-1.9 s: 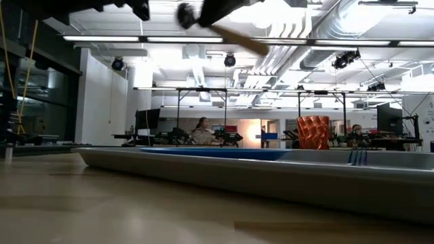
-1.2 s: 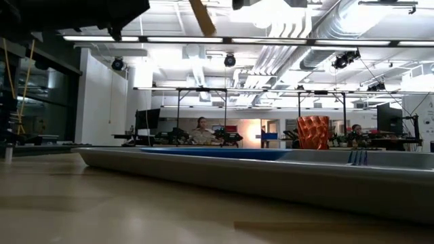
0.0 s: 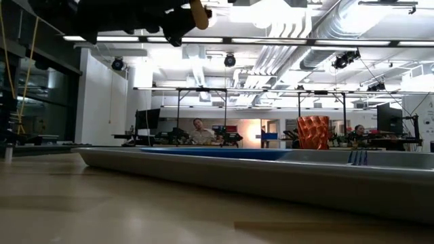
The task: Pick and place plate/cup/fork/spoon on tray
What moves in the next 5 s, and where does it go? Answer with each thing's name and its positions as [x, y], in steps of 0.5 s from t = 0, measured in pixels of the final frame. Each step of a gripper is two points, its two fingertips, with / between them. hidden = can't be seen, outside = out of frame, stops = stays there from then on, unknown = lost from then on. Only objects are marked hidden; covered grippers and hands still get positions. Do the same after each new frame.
wooden-handled spoon: [195, 5] [197, 6] [197, 7] [178, 11] [159, 15] [120, 15] [72, 6] hidden [44, 1] [57, 1] [70, 1]
robot's left gripper: [210, 12]/outside [208, 5]/[207, 3] [208, 7]/[207, 5] [208, 7]/[207, 6] [184, 28]/[183, 27] [123, 29]/[119, 27] [80, 51]/[76, 48] outside outside outside [109, 6]/outside

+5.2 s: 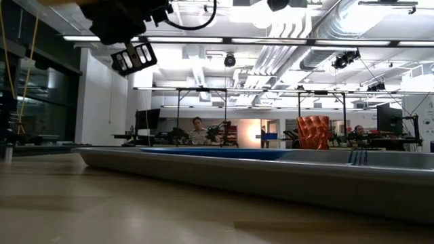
wooden-handled spoon: [75, 1] [172, 2] hidden hidden [403, 144] [404, 150] [405, 159] [404, 163] [402, 165] stops
blue plate: [217, 154] [217, 154] [217, 154] [217, 154] [217, 154] [218, 154] [219, 154] [221, 154] [223, 154] stops
robot's left gripper: [108, 2]/outside [142, 3]/outside [179, 26]/[169, 15] outside outside outside stops
robot's right gripper: outside [237, 1]/[237, 1] outside outside outside outside outside outside outside outside/[426, 159] outside/[432, 139]

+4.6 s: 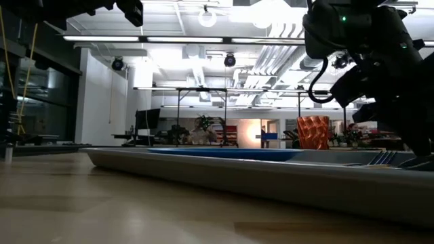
robot's right gripper: outside/[429, 159] [427, 129]/[409, 132] [275, 132]/[274, 132] [298, 156]/[298, 156] [303, 160]/[303, 160] [314, 165]/[314, 165] [327, 167]/[327, 167] [331, 168]/[331, 168] [293, 154]/[293, 154] [280, 163]/[280, 163] [294, 170]/[294, 170]

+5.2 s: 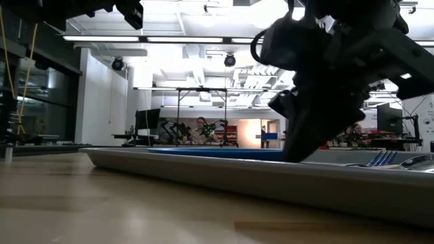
iridescent metal fork: [362, 164] [355, 163] [347, 161] [353, 164] stops
robot's right gripper: [289, 166]/[289, 166] [280, 175]/[280, 175] [285, 176]/[285, 176] [285, 159]/[285, 159] outside outside outside outside outside [432, 161]/[432, 161] [404, 112]/[404, 112]

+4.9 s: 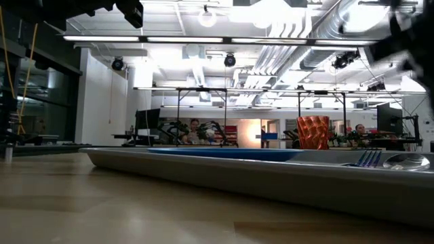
orange textured cup: [313, 134] [313, 134] [313, 134] [313, 134] [328, 131] [334, 125] [332, 118] [332, 117] [332, 119] stops
robot's right gripper: outside [318, 78]/[319, 77] [292, 84]/[306, 87] [294, 117]/[308, 118] [309, 134]/[318, 132] [323, 92]/[323, 92] [330, 87]/[330, 87] [321, 105]/[321, 105] stops

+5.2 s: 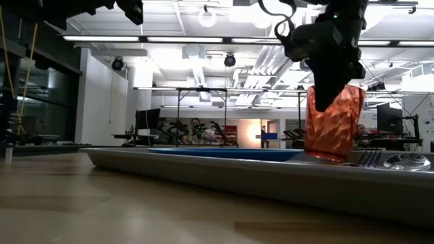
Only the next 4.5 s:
robot's left gripper: outside outside outside outside outside outside outside outside outside [142, 8]/outside
robot's right gripper: [320, 109]/[320, 109] [318, 114]/[319, 114] [317, 113]/[320, 115] [318, 113]/[326, 117] [309, 85]/[317, 93] [308, 54]/[313, 62] [327, 61]/[331, 66] [290, 26]/[290, 38] [273, 21]/[274, 33] [272, 18]/[273, 30]

